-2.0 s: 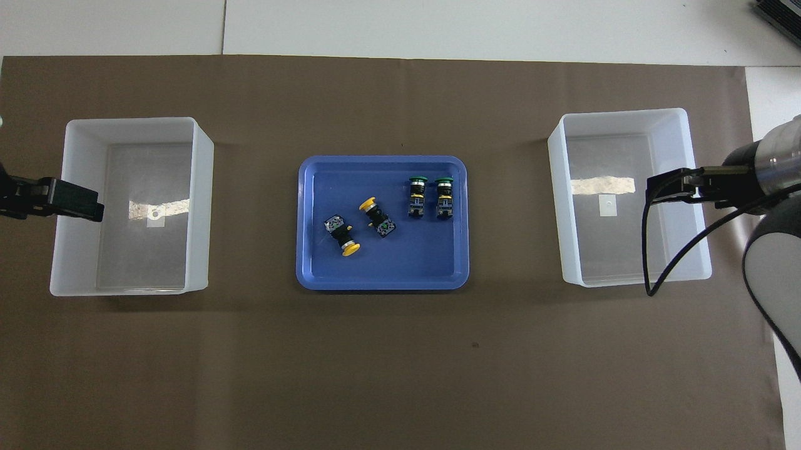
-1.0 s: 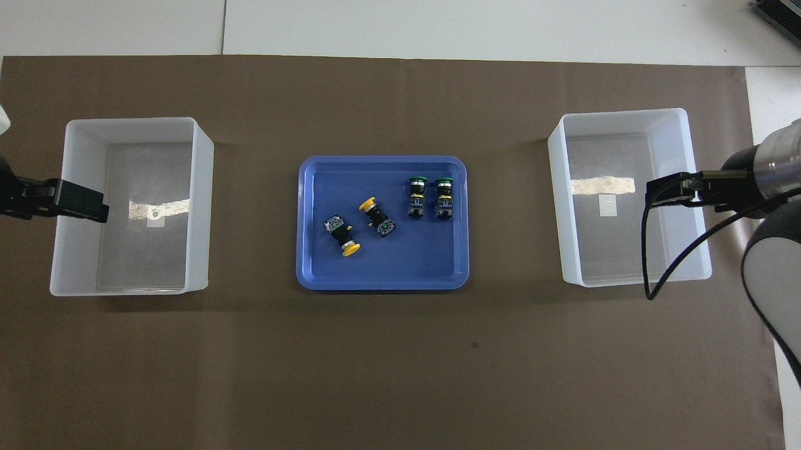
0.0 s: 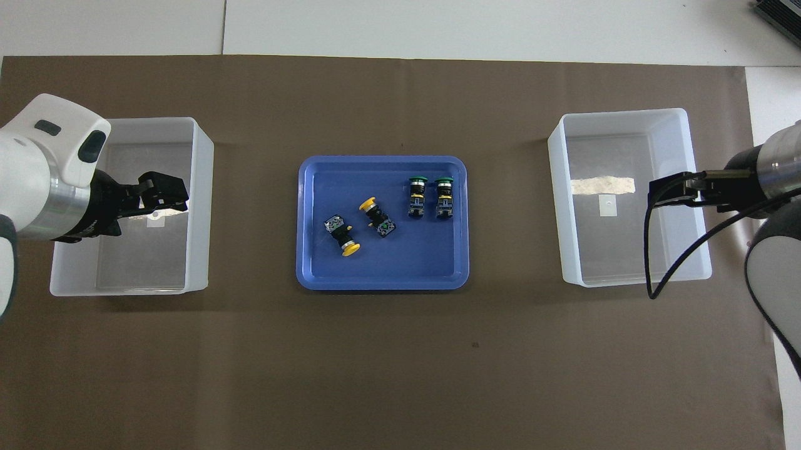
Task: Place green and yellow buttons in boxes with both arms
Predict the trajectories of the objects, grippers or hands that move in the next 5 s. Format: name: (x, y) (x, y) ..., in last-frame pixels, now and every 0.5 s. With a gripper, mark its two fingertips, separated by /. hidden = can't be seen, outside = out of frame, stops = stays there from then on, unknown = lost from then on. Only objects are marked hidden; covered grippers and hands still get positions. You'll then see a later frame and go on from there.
yellow push button: (342, 235) (342, 235) (342, 235) (342, 235) (342, 235) (326, 235) (267, 210) (166, 191) (140, 212) (150, 239) (159, 248)
green push button: (444, 198) (444, 198) (444, 198) (444, 198) (444, 198) (444, 198) (444, 198) hidden hidden (495, 160) (575, 140)
robot's left gripper: (179, 203)/(118, 226) (284, 187)/(245, 227) (326, 204)/(293, 239) (349, 217)/(319, 249) (351, 223)/(326, 248) (338, 228)/(322, 241) (282, 197)/(264, 213) (179, 178)/(158, 192) (151, 205)/(131, 214) (160, 229)/(140, 236) (163, 216)/(121, 230)
robot's right gripper: (718, 203)/(653, 200) (698, 191)/(636, 189) (622, 170)/(567, 167) (557, 166)/(508, 162) (497, 177)/(452, 173) (467, 183)/(439, 180) (458, 190)/(435, 189) (459, 195)/(436, 195) (455, 195)/(440, 195) (509, 159)/(492, 157) (592, 140)/(575, 140)

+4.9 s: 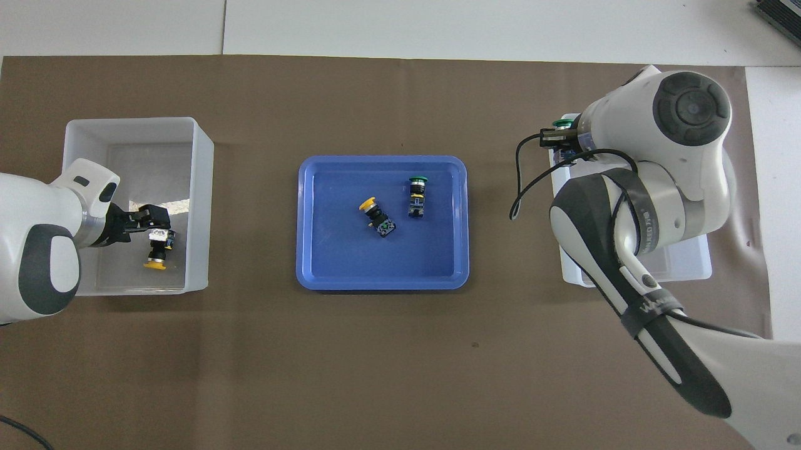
yellow push button: (377, 216) (377, 216) (377, 216) (377, 216) (377, 216) hidden hidden hidden hidden hidden (196, 170)
green push button: (564, 141) (612, 138) (622, 143) (626, 147) (626, 148) hidden (626, 148) stops
robot's left gripper: (164, 222)/(129, 234) (157, 184)/(109, 203) (272, 171)/(230, 200) (361, 190)/(325, 222) (392, 198)/(359, 229) (396, 204)/(364, 234) (394, 210)/(365, 237) (392, 218)/(370, 238) (389, 226)/(375, 239) (365, 210)/(349, 222) (256, 186)/(236, 200)
robot's right gripper: (576, 142)/(558, 142) (622, 136)/(606, 137) (636, 142)/(620, 142) (638, 145)/(618, 144) (644, 134)/(597, 135) (610, 135)/(560, 137) (530, 159)/(482, 157) (509, 163)/(462, 160) (498, 166)/(453, 160) (489, 168)/(444, 163) (460, 174)/(417, 171)

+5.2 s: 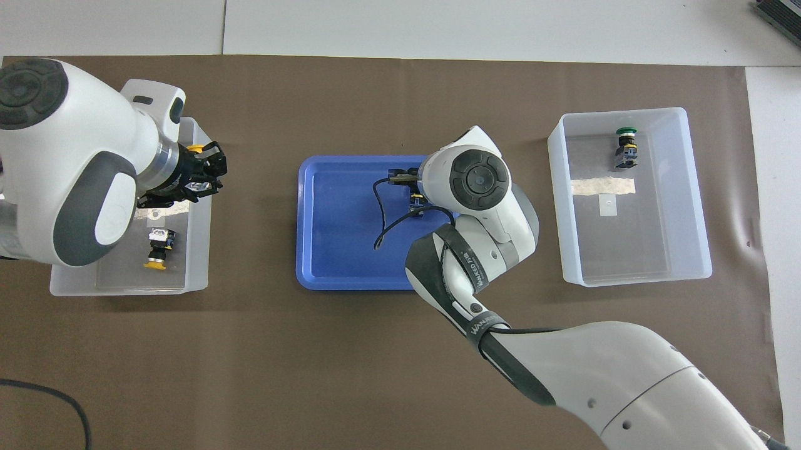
yellow push button: (196, 170) (139, 172) (148, 182) (156, 191) stops
green push button: (417, 196) hidden hidden (538, 148) (603, 144) stops
robot's left gripper: (216, 181)/(196, 194) (143, 184)/(123, 193) (159, 196)/(140, 202) (165, 197)/(133, 205) (138, 193)/(85, 197) (148, 226)/(88, 222) (123, 230)/(57, 229) (113, 225)/(45, 227) (93, 221)/(20, 223) (106, 226)/(35, 228) (99, 225)/(28, 228)
robot's right gripper: (448, 178)/(405, 176) (424, 194)/(398, 195) (443, 183)/(427, 183) (565, 142)/(548, 142) (615, 144)/(598, 145) (617, 145)/(602, 146) (622, 143)/(595, 144) (648, 139)/(600, 141) (688, 173)/(628, 171) (726, 193)/(659, 192) (716, 216)/(650, 214)

